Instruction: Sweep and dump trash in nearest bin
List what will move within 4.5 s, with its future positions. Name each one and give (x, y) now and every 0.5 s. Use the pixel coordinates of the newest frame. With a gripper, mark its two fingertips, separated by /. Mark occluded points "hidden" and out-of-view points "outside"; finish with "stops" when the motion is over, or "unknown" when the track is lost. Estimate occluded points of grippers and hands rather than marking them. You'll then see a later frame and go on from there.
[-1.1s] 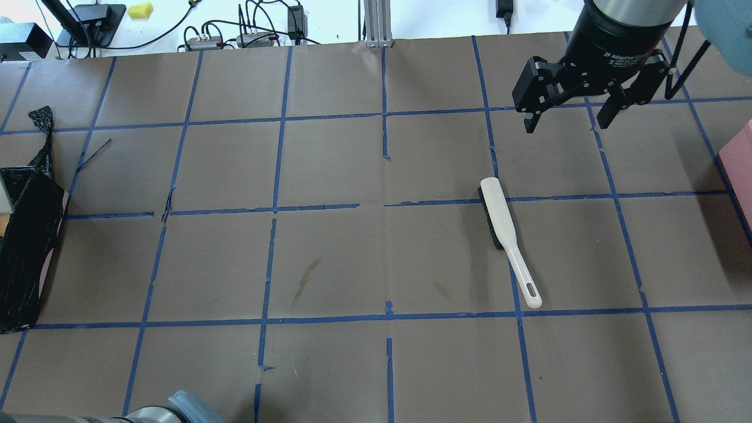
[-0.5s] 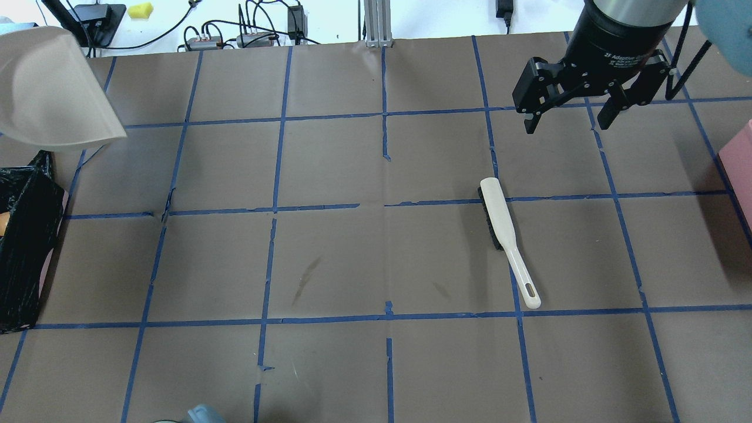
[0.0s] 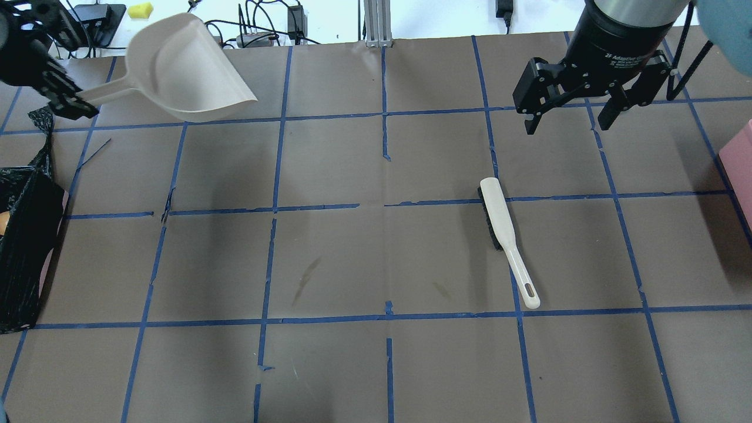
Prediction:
white dustpan: (182, 72) (273, 87) (322, 108) (349, 113) (373, 117) (387, 123) (397, 128) stops
robot's left gripper: (90, 98)/(98, 111) (198, 115)/(205, 127) (255, 141)/(264, 151) (299, 149)/(311, 154) (343, 160)/(356, 162) (365, 165)/(379, 167) (375, 167)/(396, 167) (320, 150)/(365, 149) (234, 152)/(287, 148) (170, 147)/(234, 142)

